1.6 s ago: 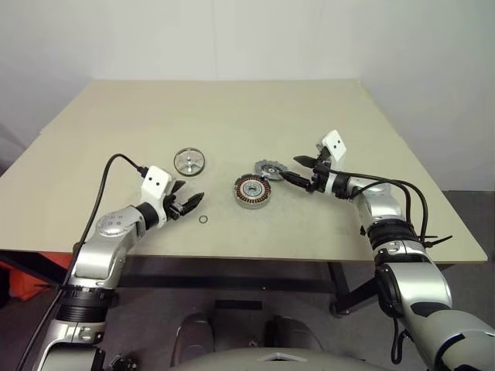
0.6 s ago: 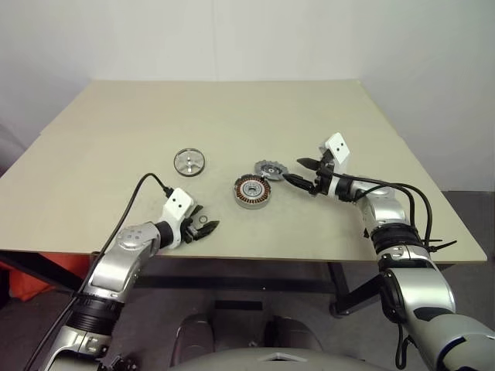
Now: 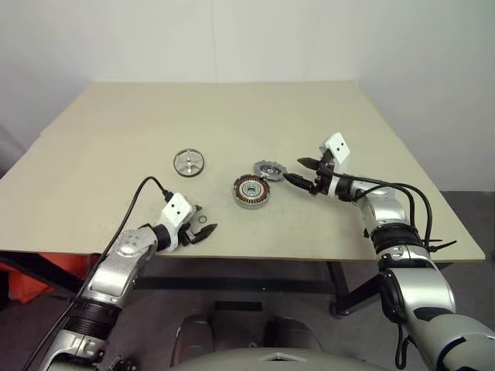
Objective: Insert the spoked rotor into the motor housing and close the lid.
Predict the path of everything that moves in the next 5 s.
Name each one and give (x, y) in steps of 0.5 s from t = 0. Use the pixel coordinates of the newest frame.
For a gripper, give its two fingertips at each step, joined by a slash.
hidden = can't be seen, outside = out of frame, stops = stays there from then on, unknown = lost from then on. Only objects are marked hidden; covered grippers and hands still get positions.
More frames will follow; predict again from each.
small metal washer: (203, 220) (202, 221) (201, 222) (199, 223) (197, 225) (198, 225) (199, 225) (208, 218) (225, 203) (243, 189) (252, 184)
left gripper: (203, 207)/(217, 224) (201, 209)/(216, 226) (200, 210)/(215, 227) (197, 213)/(212, 228) (195, 218)/(210, 230) (196, 219)/(208, 229) (198, 220)/(206, 227) (207, 214)/(213, 218) (224, 199)/(229, 204) (240, 185)/(246, 190) (249, 180)/(256, 186)

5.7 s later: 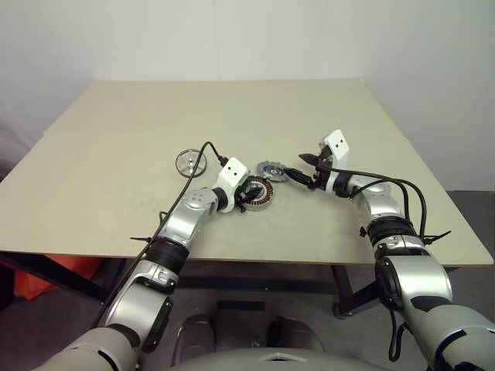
left gripper: (254, 181)/(263, 189) (244, 163)/(259, 173) (182, 163)/(201, 170) (169, 166)/(189, 172) (171, 168)/(190, 175) (172, 171)/(190, 178) (173, 172)/(192, 179) (172, 172)/(192, 179) (152, 165)/(172, 170) stops
right gripper: (298, 156)/(283, 170) (294, 155)/(280, 170) (276, 154)/(260, 170) (263, 164)/(258, 171) (254, 169)/(251, 173) (245, 172)/(243, 175) (250, 174)/(248, 176) (250, 176)/(248, 179) (256, 179)/(254, 182) (253, 174)/(252, 177) (248, 182)/(246, 185)

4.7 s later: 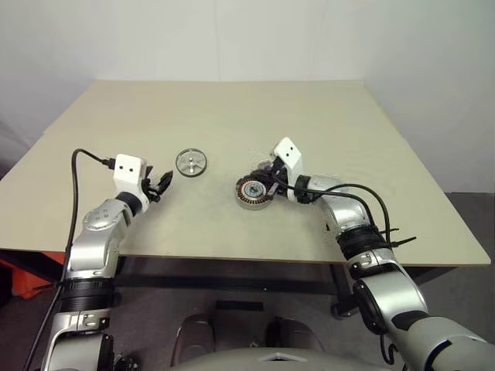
spoked metal rotor: (191, 163) (191, 163) (191, 163) (191, 163) (191, 163) (191, 163) (193, 163) (193, 162) (197, 162) (201, 157) (206, 158)
left gripper: (153, 166)/(172, 171) (154, 167)/(173, 172) (155, 169)/(175, 175) (155, 170)/(175, 175) (155, 170)/(175, 175) (144, 162)/(164, 164) (147, 162)/(166, 162) (167, 160)/(184, 163) (190, 162)/(200, 165) (197, 162)/(203, 164) (217, 155)/(224, 158)
right gripper: (252, 172)/(251, 175) (247, 181)/(245, 184) (248, 168)/(246, 170) (242, 185)/(241, 187) (243, 180)/(242, 182) (246, 170)/(244, 172) (249, 157)/(248, 159) (254, 152)/(251, 154) stops

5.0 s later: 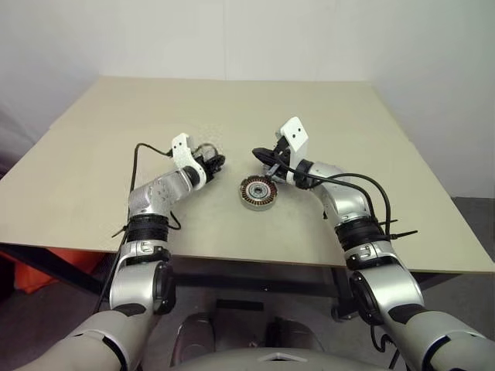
spoked metal rotor: (206, 158) (201, 155) (200, 156) (203, 158) (205, 158) (208, 158) (214, 163) (220, 168) (242, 174) (254, 181) (259, 183)
left gripper: (217, 155)/(224, 158) (203, 157)/(213, 160) (200, 148)/(213, 155) (199, 153)/(206, 158) (204, 155)/(210, 158) (208, 156)/(214, 159) (212, 161)/(217, 164) (217, 166)/(220, 169) (238, 172)/(241, 175) (250, 177)/(252, 181) (256, 178)/(258, 182)

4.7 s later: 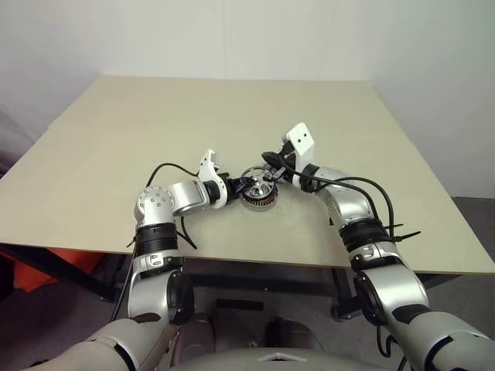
left gripper: (254, 179)/(256, 182) (257, 177)/(259, 182) (260, 176)/(261, 181) (227, 181)/(229, 184) (204, 182)/(206, 185) (198, 181)/(200, 183) (196, 181)/(199, 182) (191, 177)/(194, 179) (186, 174)/(190, 175) (178, 171)/(188, 172) (174, 169)/(188, 171)
right gripper: (263, 153)/(261, 155) (263, 151)/(261, 153) (263, 151)/(261, 153) (266, 159)/(264, 162) (263, 164)/(261, 167) (258, 165)/(256, 168) (259, 168)/(256, 170) (252, 170)/(251, 172) (246, 171)/(244, 174) (255, 169)/(253, 172) (263, 176)/(261, 179)

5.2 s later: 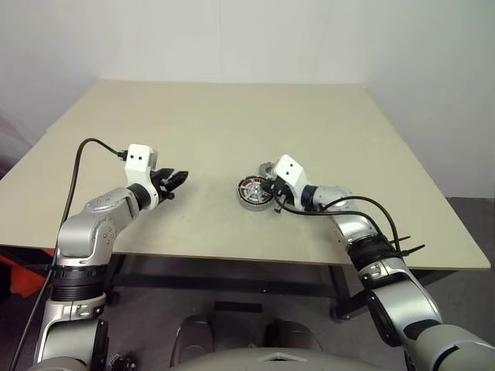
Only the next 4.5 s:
left gripper: (175, 169)/(189, 172) (175, 171)/(188, 173) (175, 170)/(189, 172) (177, 171)/(191, 173) (183, 169)/(197, 171) (188, 173)/(201, 176) (188, 177)/(201, 179) (185, 176)/(198, 178) stops
right gripper: (263, 182)/(261, 185) (255, 177)/(254, 180) (260, 178)/(258, 181) (278, 175)/(279, 188) (272, 195)/(278, 215) (270, 197)/(277, 218) (270, 196)/(278, 216) (269, 196)/(275, 212) (265, 196)/(270, 211) (261, 196)/(264, 209)

